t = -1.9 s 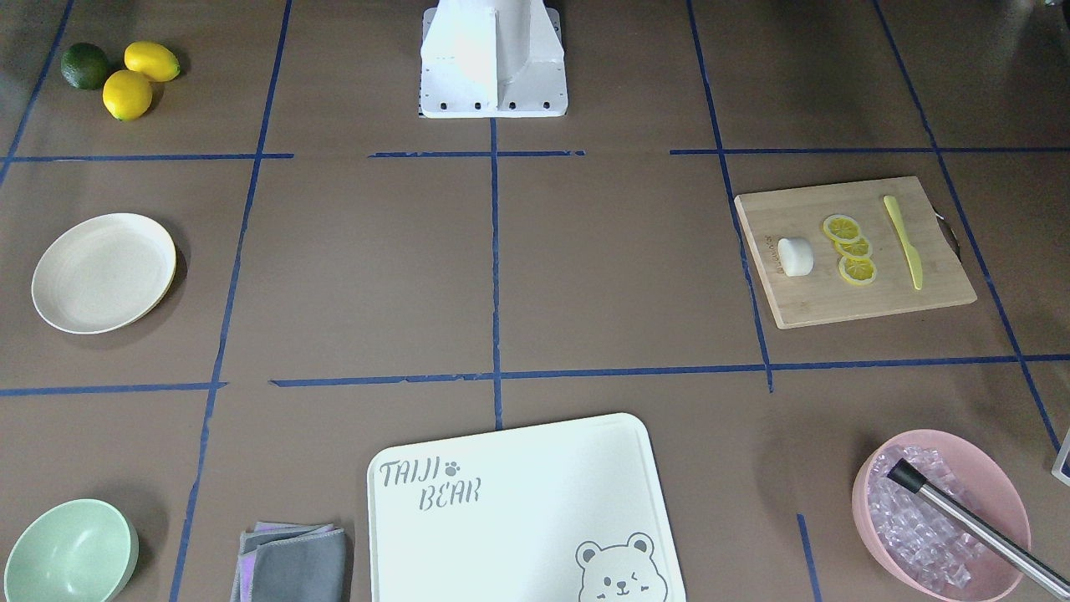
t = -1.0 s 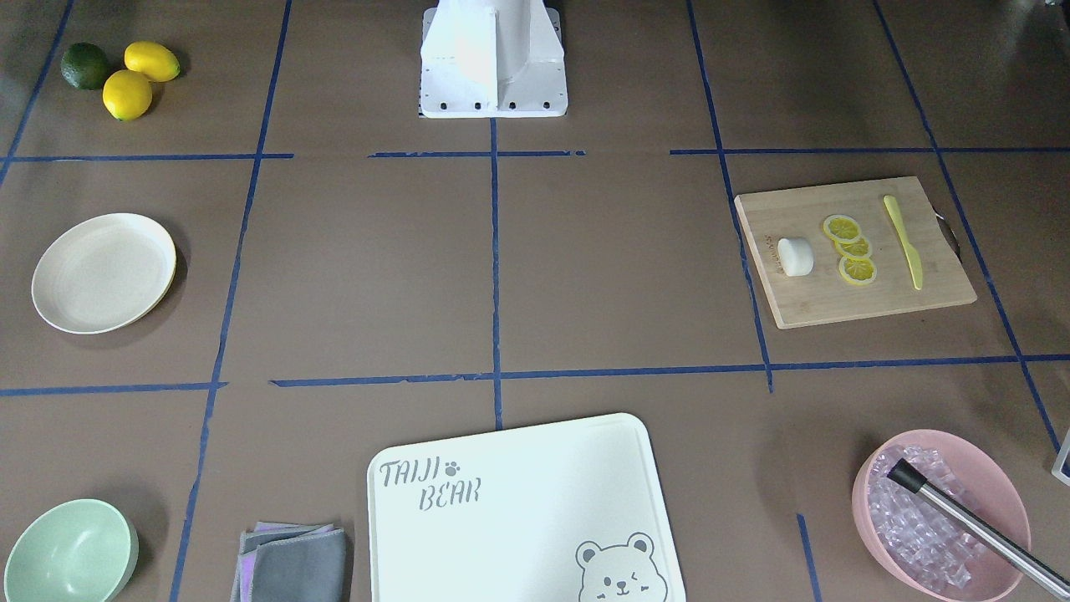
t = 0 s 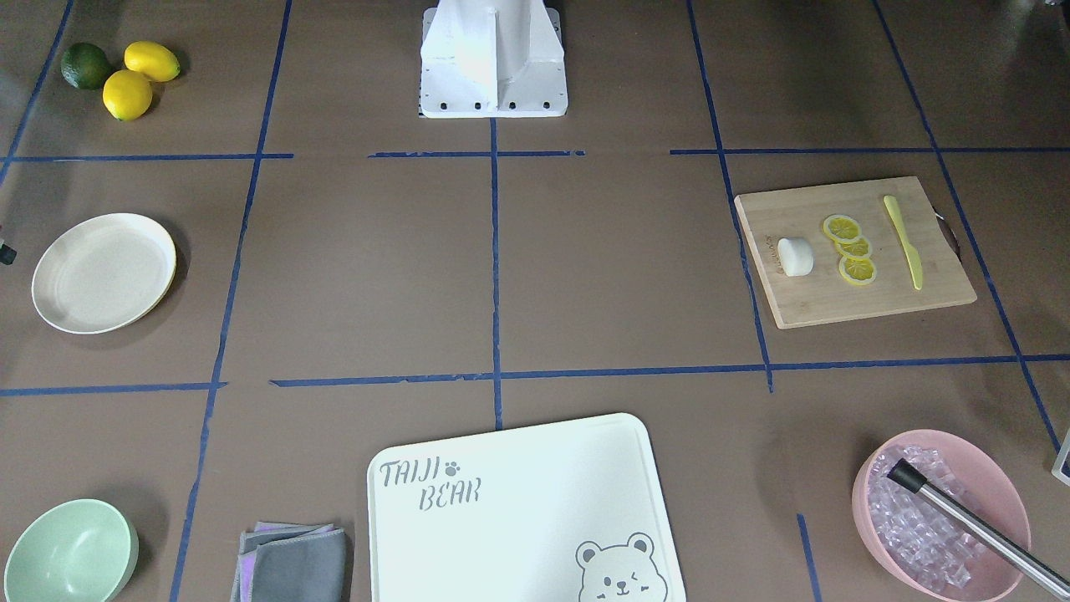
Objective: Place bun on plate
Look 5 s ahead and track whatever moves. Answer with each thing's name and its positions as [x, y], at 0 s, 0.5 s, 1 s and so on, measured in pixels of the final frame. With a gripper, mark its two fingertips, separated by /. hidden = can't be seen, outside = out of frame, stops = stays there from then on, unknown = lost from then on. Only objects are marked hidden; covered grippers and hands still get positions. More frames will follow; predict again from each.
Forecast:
round cream plate: [104, 273] [104, 273] [114, 267] [130, 257] [164, 251] [300, 265] [437, 278] [492, 277] [503, 271] stops
robot's right gripper: [8, 259]/outside [48, 260]/outside [56, 264]/[21, 272] [49, 269]/[46, 270] [83, 264]/[80, 265] [213, 288]/[211, 289] [386, 291]/[383, 292] [440, 271]/[438, 271] [439, 278]/[413, 280] [301, 331]/[235, 337] [21, 314]/outside

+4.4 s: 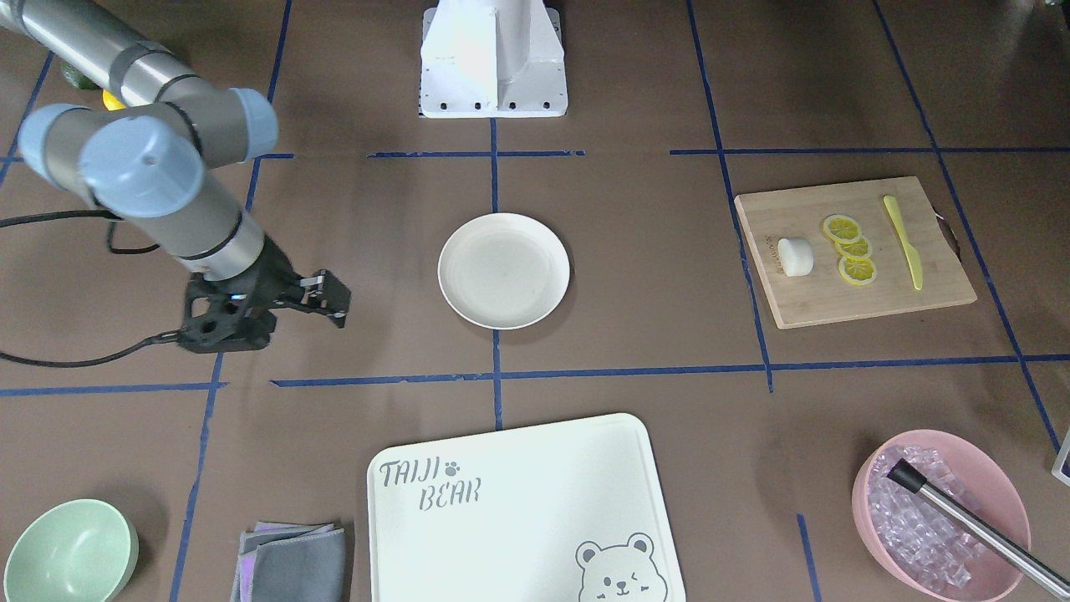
robot's left gripper: outside outside outside outside/[1026, 202] [922, 233]/[864, 229] [839, 257]/[784, 257] [826, 268]/[774, 267] [806, 269]/[779, 268] [781, 274]/[768, 274] [686, 291]/[672, 291] [535, 301]/[520, 303]
robot's right gripper: [342, 322]/[282, 326] [79, 328]/outside outside outside stops

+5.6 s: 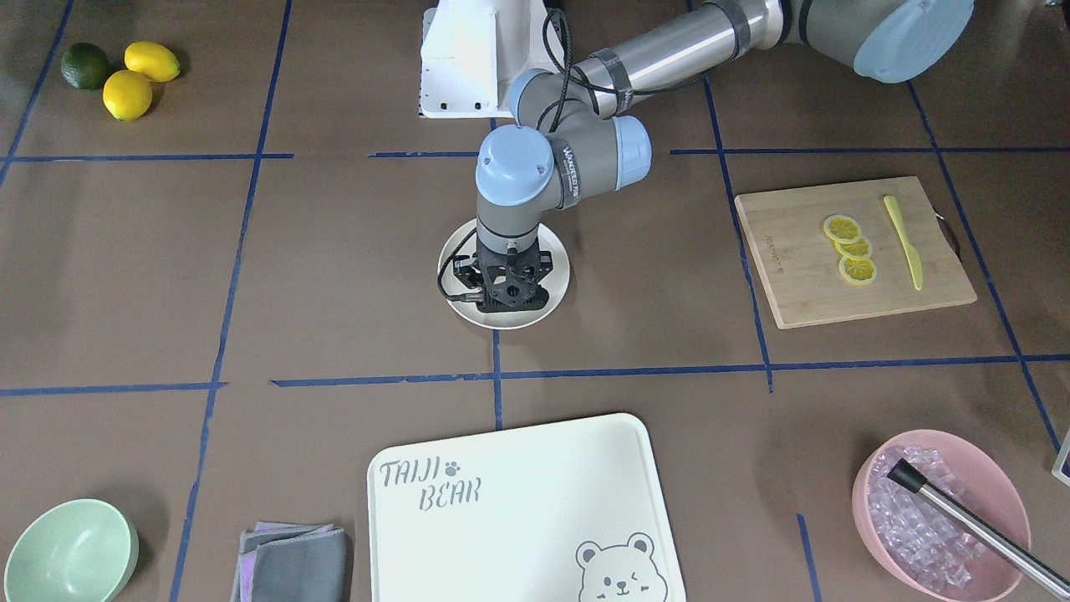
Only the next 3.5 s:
robot's left gripper: [507, 294]/[486, 295] [523, 290]/[469, 293] [627, 309]/[566, 308] [877, 317]/[815, 304] outside/[1029, 268] outside outside outside

